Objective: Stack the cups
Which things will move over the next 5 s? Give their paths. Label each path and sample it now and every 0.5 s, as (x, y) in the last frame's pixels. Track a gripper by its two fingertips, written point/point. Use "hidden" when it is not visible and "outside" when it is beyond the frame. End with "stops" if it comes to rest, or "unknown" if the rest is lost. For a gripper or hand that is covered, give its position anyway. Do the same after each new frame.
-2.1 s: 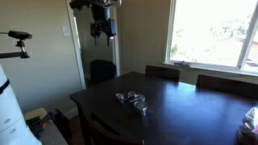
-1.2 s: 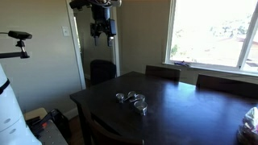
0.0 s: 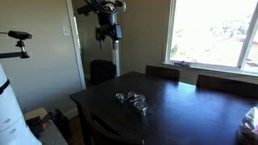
gripper: (116, 49)/(104, 49) (125, 58)/(113, 58) (127, 59)/(115, 59) (128, 68)/(117, 67) (132, 78)/(123, 75) (133, 79)/(124, 76) (133, 88)/(125, 84) (134, 91)/(126, 87) (133, 96)/(125, 92) (133, 100)/(126, 96) (136, 102)/(129, 98)

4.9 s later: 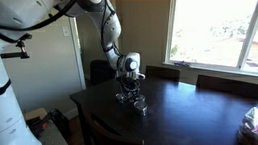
medium metal measuring cup: (139, 99) (139, 99) (139, 98) (140, 97) (141, 96) (141, 94) (141, 93) (140, 94) (139, 97) (140, 100) (143, 101)
gripper: (135, 102)/(128, 98) (137, 102)/(130, 98) (139, 102)/(133, 99) (137, 102)/(135, 101) (138, 100)/(137, 100) (138, 97)/(138, 97) (137, 96)/(137, 95) (136, 97)/(135, 97) (134, 100)/(134, 99) (135, 103)/(134, 103) (138, 103)/(138, 103)

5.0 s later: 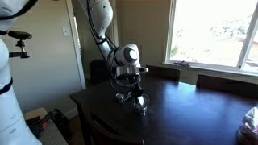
medium metal measuring cup: (143, 101) (144, 103) (145, 105) (145, 107) stops
gripper: (138, 103)/(138, 103) (140, 105)/(140, 105) (141, 107)/(140, 107) (146, 105)/(143, 106) (148, 101)/(142, 104) (143, 97)/(134, 100) (134, 97)/(124, 99) (129, 98)/(117, 101) (128, 97)/(117, 100) (125, 96)/(115, 99) (123, 95)/(113, 98)

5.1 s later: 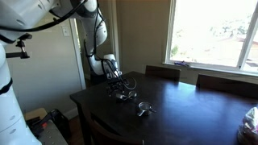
gripper: (122, 95)/(113, 98) (123, 96)/(113, 99) (124, 94)/(114, 97) (122, 94)/(113, 98) (119, 92)/(110, 96) (118, 92)/(108, 95) (119, 94)/(108, 97) (120, 99)/(111, 100) (120, 98)/(115, 99) (118, 98)/(118, 98) (118, 98)/(117, 98)

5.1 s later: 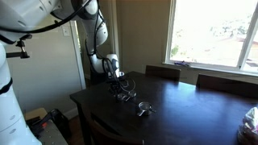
small metal measuring cup: (122, 97) (121, 95) (126, 88) (132, 90) (139, 95) (140, 97) (142, 97) (146, 98) (150, 101) stops
gripper: (118, 98)/(117, 99) (117, 96)/(116, 97) (120, 90)/(120, 90) (129, 89)/(128, 89) (135, 96)/(134, 96) (136, 98)/(135, 98) (137, 97)/(137, 97) (142, 99)/(142, 99) (147, 103)/(147, 103) stops

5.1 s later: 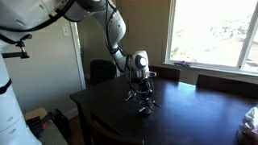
small metal measuring cup: (150, 102) (149, 105) (147, 107) stops
gripper: (147, 103)/(146, 103) (144, 106)/(144, 106) (146, 106)/(142, 105) (146, 98)/(137, 97) (140, 90)/(129, 89) (134, 90)/(123, 88) (133, 90)/(123, 89) (132, 90)/(122, 88) (132, 92)/(123, 90) (133, 93)/(127, 92) (134, 95)/(127, 93)

